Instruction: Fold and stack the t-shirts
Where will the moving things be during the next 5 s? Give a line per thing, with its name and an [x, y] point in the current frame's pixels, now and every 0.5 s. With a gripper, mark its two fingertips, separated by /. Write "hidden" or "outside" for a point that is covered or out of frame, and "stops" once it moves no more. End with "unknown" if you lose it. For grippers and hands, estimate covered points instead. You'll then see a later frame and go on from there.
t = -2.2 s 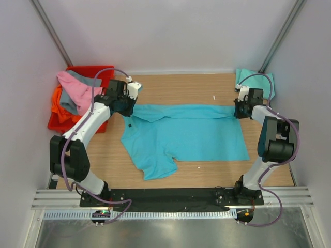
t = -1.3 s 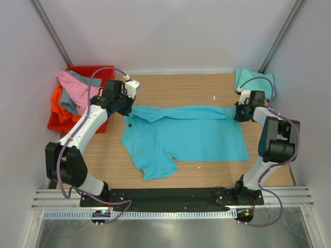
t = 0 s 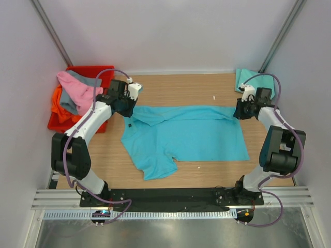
robot's left gripper: [132, 114]/[132, 114] [132, 114]/[132, 114] [132, 114]/[132, 114] [135, 102]/[135, 102] [135, 91]/[141, 93] [143, 111]/[149, 112] [149, 119]/[154, 119] [150, 118]/[154, 118] [151, 118]/[154, 118] [152, 119]/[153, 118] [151, 118]/[151, 118]
robot's right gripper: [234, 115]/[236, 115] [231, 113]/[233, 112] [227, 121]/[229, 121] stops

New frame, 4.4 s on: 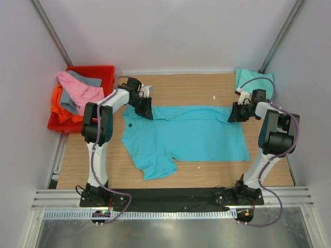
robot's left gripper: [151, 119]/[153, 119] [151, 119]/[151, 119] [149, 116]/[149, 116] [146, 121]/[152, 123] [130, 130]/[135, 130] [131, 127]/[136, 127] [132, 123]/[136, 123] [135, 123]/[137, 123] [133, 120]/[136, 120] [132, 123]/[136, 123] [135, 124]/[135, 124]

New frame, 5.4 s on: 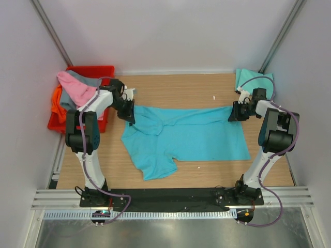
robot's left gripper: [135, 123]/[135, 123] [133, 125]/[134, 125] [129, 123]/[133, 123] [133, 113]/[136, 113] [131, 127]/[135, 126] [132, 132]/[136, 131] [130, 136]/[134, 135] [130, 135]/[134, 134] [132, 135]/[133, 135] [134, 133]/[134, 133] [132, 136]/[135, 136]

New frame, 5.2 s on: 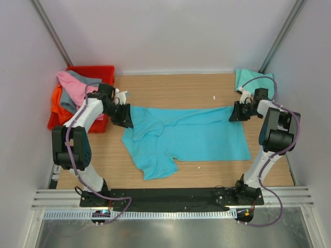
robot's left gripper: [129, 127]/[133, 127] [136, 119]/[138, 119] stops
robot's right gripper: [230, 120]/[231, 120] [212, 113]/[214, 113] [174, 138]/[176, 136] [165, 140]/[166, 138] [158, 145]/[158, 141] [158, 136]/[159, 133] [158, 138]/[158, 134] [157, 137]/[158, 135] [157, 133]/[157, 133] [156, 138]/[156, 138] [154, 145]/[154, 140]

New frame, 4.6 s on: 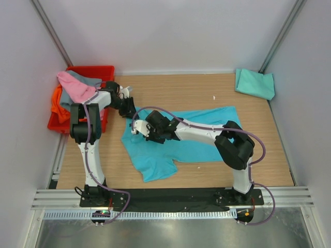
turquoise t-shirt: [181, 139] [181, 140] [180, 140] [180, 140] [180, 140] [181, 135] [179, 129] stops
robot's left gripper: [137, 119]/[139, 118] [137, 119]/[139, 118] [136, 119]/[138, 118] [136, 119]/[138, 118] [135, 119]/[137, 118] [135, 116]/[137, 115] [134, 105]/[136, 105] [136, 105]/[139, 105] [138, 128]/[140, 128] stops
robot's right gripper: [154, 139]/[154, 139] [155, 144]/[156, 137] [190, 100]/[199, 95] [206, 101]/[214, 101] [216, 107]/[224, 109] [217, 105]/[224, 107] [218, 104]/[226, 106] [225, 104]/[234, 104] [230, 118]/[238, 119] stops

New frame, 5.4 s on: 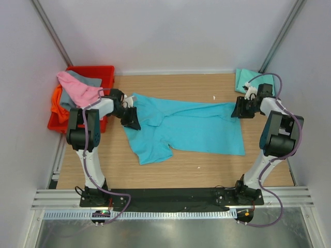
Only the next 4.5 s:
robot's left gripper: [139, 129]/[141, 129] [139, 129]/[141, 129] [138, 129]/[140, 129] [138, 129]/[140, 128] [137, 129]/[139, 128] [134, 123]/[138, 122] [132, 122]/[136, 121] [130, 122]/[133, 121] [133, 122]/[133, 122] [128, 121]/[128, 121]
robot's right gripper: [231, 116]/[238, 117] [231, 118]/[237, 119] [233, 119]/[233, 119] [235, 120]/[235, 120] [238, 122]/[238, 122] [239, 123]/[239, 123] stops

